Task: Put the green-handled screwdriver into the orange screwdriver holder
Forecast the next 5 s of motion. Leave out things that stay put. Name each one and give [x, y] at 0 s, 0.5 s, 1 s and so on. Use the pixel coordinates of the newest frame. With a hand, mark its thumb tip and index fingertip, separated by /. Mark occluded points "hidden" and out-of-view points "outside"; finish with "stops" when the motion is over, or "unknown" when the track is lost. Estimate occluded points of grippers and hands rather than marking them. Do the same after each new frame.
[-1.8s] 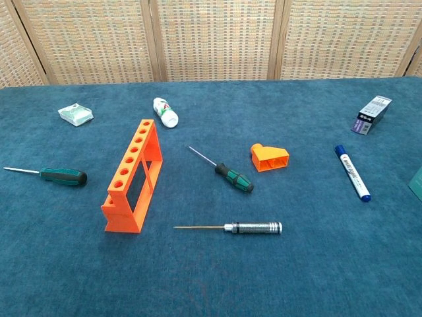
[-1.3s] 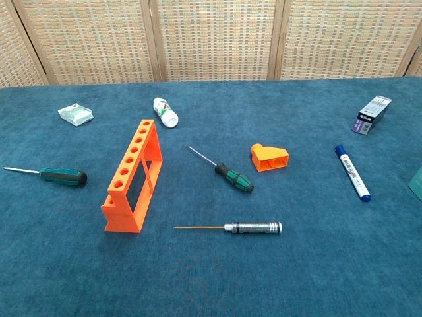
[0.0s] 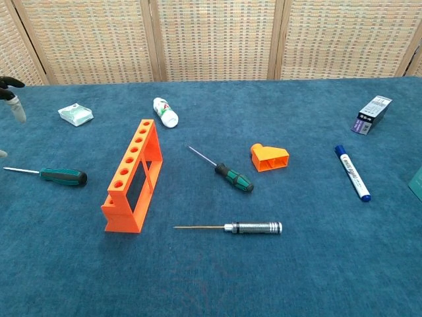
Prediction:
teal and black handled screwdriver: [54, 175] [54, 175] [54, 175] [55, 175] [57, 172] [66, 150] [85, 109] [106, 74] [118, 54] [128, 48] [129, 54]
five-fingered robot hand: [6, 155]/[23, 121] [34, 174]/[48, 148] [47, 187]/[60, 162] [59, 189]/[69, 168] [68, 184]/[75, 165] [75, 158]/[77, 139] [91, 111]/[84, 88] [112, 67]/[94, 45] [122, 39]/[101, 20] [129, 26]/[108, 8] [132, 38]/[112, 22]

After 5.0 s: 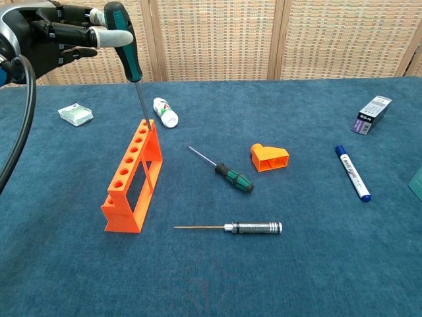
teal and black handled screwdriver: [129, 54] [120, 55] [126, 67] [130, 82] [132, 100] [136, 113] [138, 118] [142, 117] stops
five-fingered robot hand: [132, 38]/[112, 22] [123, 38]/[103, 22] [129, 51]/[109, 35] [131, 65]/[112, 50] [132, 86]/[115, 70] [137, 98]/[121, 82] [140, 106]/[124, 88] [140, 103]/[129, 82] [136, 81]/[134, 63] [114, 53]/[120, 37] [96, 49]/[109, 37]

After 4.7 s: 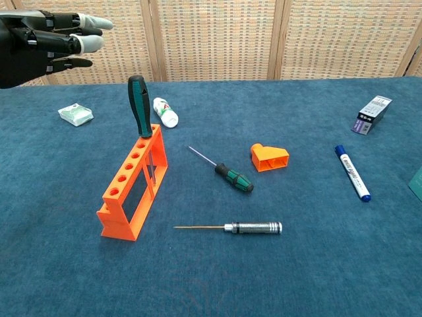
five-fingered robot hand: [103, 42]/[112, 26] [91, 53]/[106, 45] [97, 54]/[111, 46] [111, 61]/[123, 53] [124, 68]/[136, 61] [132, 76]/[148, 69] [134, 81]/[153, 73] [131, 83]/[151, 75] [131, 80]/[152, 73] [133, 81]/[154, 72] [129, 75]/[152, 66]

